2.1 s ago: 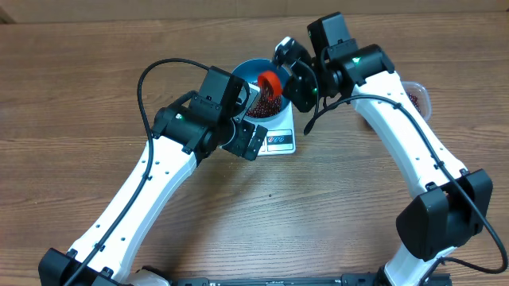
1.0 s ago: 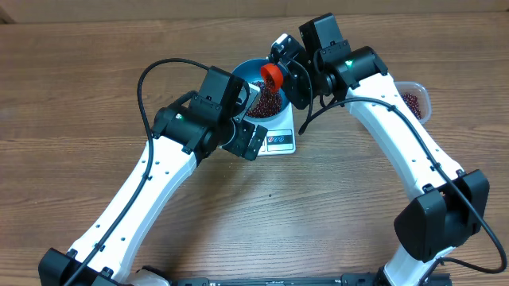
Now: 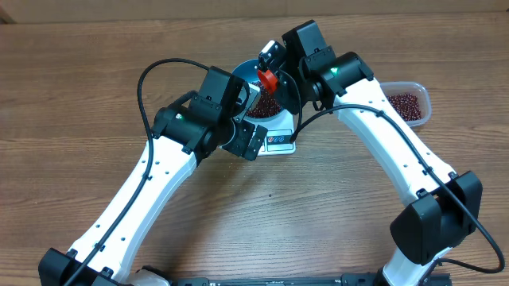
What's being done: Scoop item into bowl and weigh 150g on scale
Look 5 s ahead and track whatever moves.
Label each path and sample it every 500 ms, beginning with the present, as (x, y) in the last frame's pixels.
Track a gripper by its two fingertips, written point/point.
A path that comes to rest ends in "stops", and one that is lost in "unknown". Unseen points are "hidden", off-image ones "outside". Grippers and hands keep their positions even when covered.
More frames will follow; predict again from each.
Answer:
orange scoop with blue handle: (274, 83) (272, 84) (315, 66) (393, 75) (402, 103) (396, 106) (390, 106) (389, 107) (392, 106) (396, 105) (390, 95)
robot's right gripper: (283, 91)/(283, 91) (282, 92)/(282, 92) (320, 75)/(320, 75) (410, 85)/(410, 85) (403, 109)/(403, 109) (391, 113)/(391, 113) (382, 114)/(382, 114) (390, 113)/(390, 113) (397, 110)/(397, 110) (408, 112)/(408, 112) (411, 106)/(412, 106)

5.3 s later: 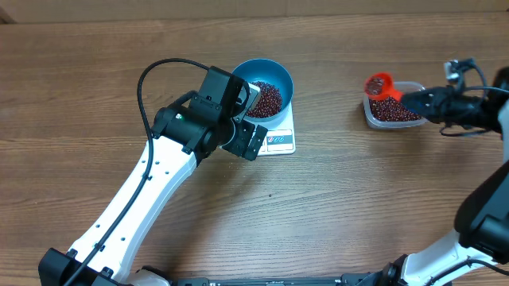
orange scoop with blue handle: (387, 90) (315, 75) (281, 84) (278, 86) (279, 86) (276, 86) stops
robot's right gripper: (399, 99)/(399, 99) (329, 77)/(329, 77) (290, 91)/(290, 91) (288, 95)/(288, 95) (290, 91)/(290, 91) (286, 90)/(286, 90) stops

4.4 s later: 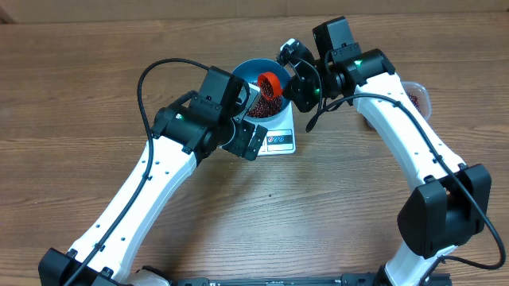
orange scoop with blue handle: (275, 87) (275, 87) (277, 91) (276, 91) (276, 90) (277, 89) (278, 88) (278, 89) (278, 90) (299, 79) (387, 68)
robot's right gripper: (287, 93)/(287, 93) (287, 93)/(287, 93) (288, 97)/(288, 97) (288, 97)/(288, 97) (287, 95)/(287, 95) (288, 93)/(288, 93) (288, 94)/(288, 93) (289, 94)/(289, 94) (288, 96)/(288, 96) (310, 85)/(310, 85) (409, 73)/(409, 73)

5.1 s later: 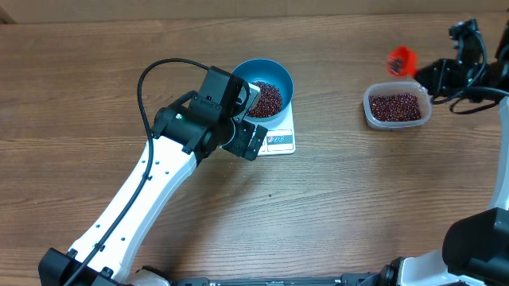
orange scoop with blue handle: (408, 66) (422, 84) (408, 90) (394, 95) (394, 104) (393, 112) stops
robot's right gripper: (421, 78)/(421, 78) (426, 91)/(426, 91) (420, 100)/(420, 100) (399, 102)/(399, 102) (387, 107)/(415, 115) (387, 108)/(415, 116) (390, 101)/(419, 109) (348, 115)/(377, 110) (309, 133)/(334, 117) (305, 136)/(337, 115) (305, 136)/(337, 115)

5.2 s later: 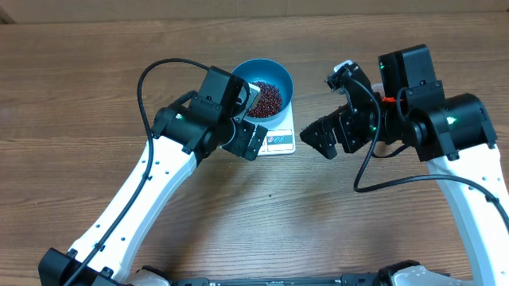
robot's left gripper: (223, 122)/(260, 139) (211, 131)/(249, 149) (159, 142)/(204, 153) (163, 171)/(202, 179) (159, 157)/(199, 169) (164, 164)/(204, 176) stops
robot's right gripper: (305, 136)/(337, 115) (305, 136)/(337, 115) (305, 136)/(337, 115) (305, 136)/(337, 115) (305, 136)/(337, 115) (305, 136)/(337, 115) (305, 136)/(337, 115) (305, 136)/(337, 115) (310, 123)/(345, 99) (317, 164)/(351, 137) (319, 197)/(352, 169)

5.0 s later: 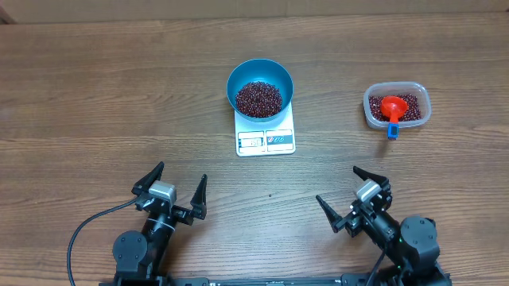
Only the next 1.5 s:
robot's right gripper: (319, 197)/(352, 169) (321, 186)/(357, 160) stops

